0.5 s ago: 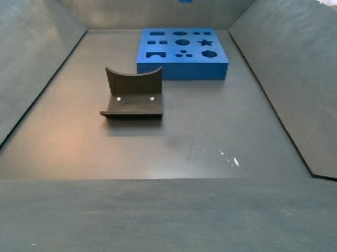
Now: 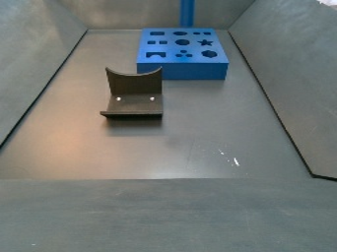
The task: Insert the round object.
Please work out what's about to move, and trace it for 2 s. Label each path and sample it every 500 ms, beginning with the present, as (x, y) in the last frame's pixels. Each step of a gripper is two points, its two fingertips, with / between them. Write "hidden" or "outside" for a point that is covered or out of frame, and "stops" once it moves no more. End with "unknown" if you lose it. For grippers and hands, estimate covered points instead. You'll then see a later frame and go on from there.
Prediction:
blue cylinder peg: (187, 13) (184, 20) stops
robot gripper: outside outside outside (175, 11)/(193, 11) (174, 18)/(193, 18)

